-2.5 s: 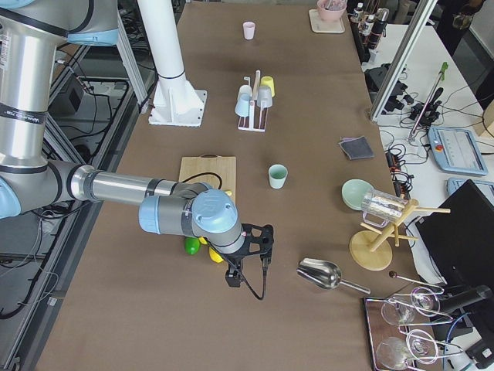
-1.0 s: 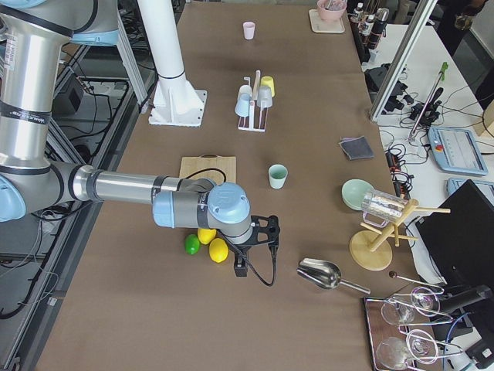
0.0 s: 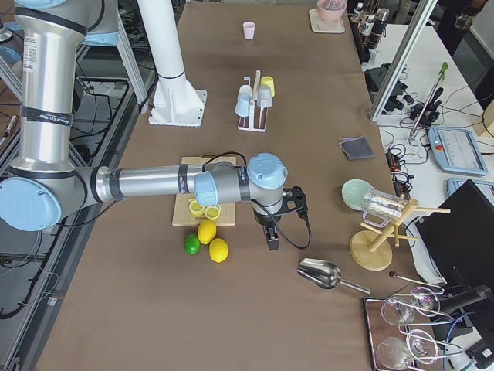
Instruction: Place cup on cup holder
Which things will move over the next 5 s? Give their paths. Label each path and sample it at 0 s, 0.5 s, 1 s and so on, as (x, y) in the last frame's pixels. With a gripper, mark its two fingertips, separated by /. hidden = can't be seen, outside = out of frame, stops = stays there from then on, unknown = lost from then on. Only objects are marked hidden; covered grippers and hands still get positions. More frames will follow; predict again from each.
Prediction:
robot's left gripper: outside outside outside/(263, 3) outside/(269, 3) (280, 5)/(268, 12) (277, 17)/(263, 20) (273, 23)/(259, 25) (263, 29)/(250, 30) (259, 30)/(246, 32) (256, 32)/(243, 34) (254, 32)/(241, 34)
robot's right gripper: (266, 221)/(271, 246) (281, 201)/(290, 223) (293, 179)/(305, 198) (291, 168)/(305, 185) (291, 157)/(306, 171) (295, 140)/(309, 152) (286, 144)/(299, 156) (284, 148)/(299, 159) (280, 157)/(296, 168) (278, 161)/(295, 172) (276, 163)/(292, 174)

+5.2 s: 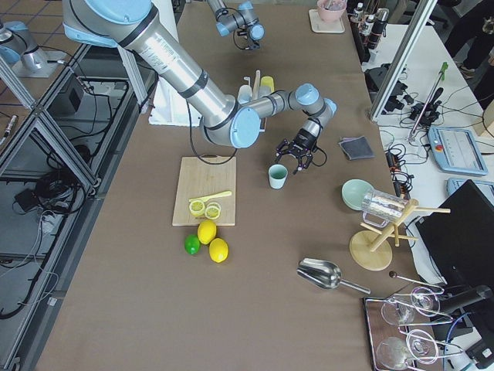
mint green cup: (278, 176) (278, 176) (278, 177) (279, 177) (279, 175) (279, 173) (284, 168) (291, 162) (303, 155) (311, 145) (316, 133)
robot's right gripper: (275, 164)/(291, 175) (273, 167)/(289, 178) (272, 170)/(289, 180) (271, 172)/(286, 181) (272, 173)/(285, 181) (272, 169)/(286, 176) (275, 166)/(290, 172) (285, 161)/(300, 167) (299, 150)/(312, 157) (309, 137)/(321, 144) (314, 124)/(326, 132)

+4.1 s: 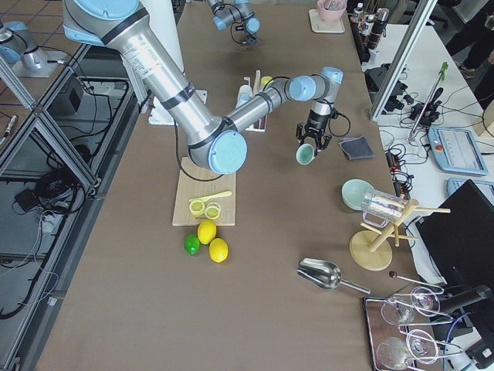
mint green cup: (306, 154) (312, 143) (317, 130) (322, 116) (313, 103) (301, 94) (291, 86) (283, 84) (276, 84) (272, 86) (270, 90)
pink cup: hidden hidden hidden (262, 24) (270, 24) (281, 21) (292, 15) (298, 14) (303, 15) (290, 20) (273, 27)
robot's left gripper: (251, 28)/(239, 30) (250, 28)/(240, 29) (252, 26)/(242, 27) (262, 22)/(253, 25) (274, 23)/(264, 26) (285, 22)/(275, 27) (296, 15)/(286, 22) (301, 11)/(291, 19) (307, 15)/(298, 24) (310, 26)/(300, 34) (295, 33)/(284, 38)
robot's right gripper: (302, 148)/(315, 155) (310, 134)/(322, 141) (315, 120)/(326, 129) (317, 109)/(329, 118) (309, 102)/(321, 111) (292, 92)/(304, 100) (284, 85)/(296, 93) (274, 83)/(286, 90) (267, 84)/(280, 90) (262, 87)/(275, 93) (261, 89)/(274, 95)

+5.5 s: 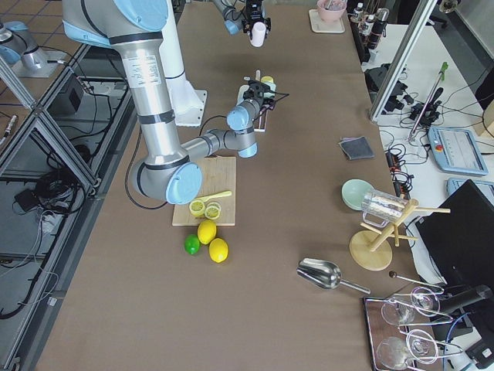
mint green cup: (268, 93) (267, 97) (266, 101) (265, 105) stops
pink cup: (258, 34) (256, 44) (253, 53) (251, 61) (249, 63) (247, 66) (245, 67) (244, 69) stops
robot's left gripper: (267, 40)/(254, 41) (254, 45)/(240, 44) (253, 53)/(240, 53) (259, 69)/(246, 68) (256, 71)/(242, 71) (253, 70)/(240, 71) (248, 73)/(235, 74) (249, 74)/(236, 76) (250, 74)/(238, 77) stops
robot's right gripper: (260, 91)/(273, 97) (258, 92)/(274, 100) (258, 96)/(276, 103) (264, 110)/(283, 119) (272, 132)/(288, 146) (277, 160)/(288, 179) (285, 188)/(291, 210) (284, 209)/(284, 233) (276, 230)/(272, 256) (266, 249)/(261, 278) (263, 259)/(258, 290)

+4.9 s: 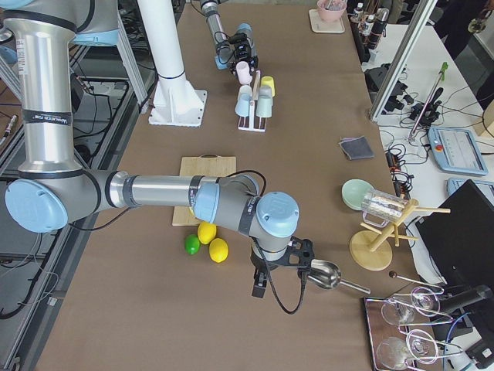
pink cup: (244, 73) (244, 73) (245, 76) (245, 80) stops
robot's left gripper: (250, 77)/(237, 80) (250, 78)/(237, 81) (250, 79)/(238, 82) (251, 79)/(238, 82) (254, 77)/(237, 82) (257, 72)/(239, 75) (273, 62)/(256, 64) (293, 54)/(280, 60) (294, 38)/(286, 47) (289, 17)/(286, 26) outside/(277, 3)
robot's right gripper: (264, 258)/(258, 289) (262, 260)/(256, 292) (261, 261)/(255, 292) (260, 260)/(253, 292) (254, 262)/(246, 294) (253, 263)/(244, 295) (251, 263)/(243, 295) (249, 264)/(240, 295) (246, 264)/(236, 296) (231, 270)/(220, 303) (231, 274)/(220, 307)

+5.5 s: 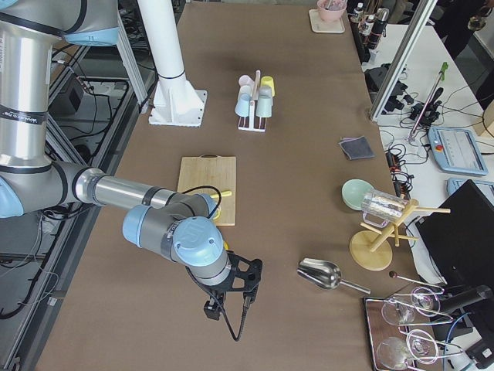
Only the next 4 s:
robot's right gripper: (232, 275)/(222, 309) (245, 265)/(241, 297) (256, 257)/(255, 287) stops

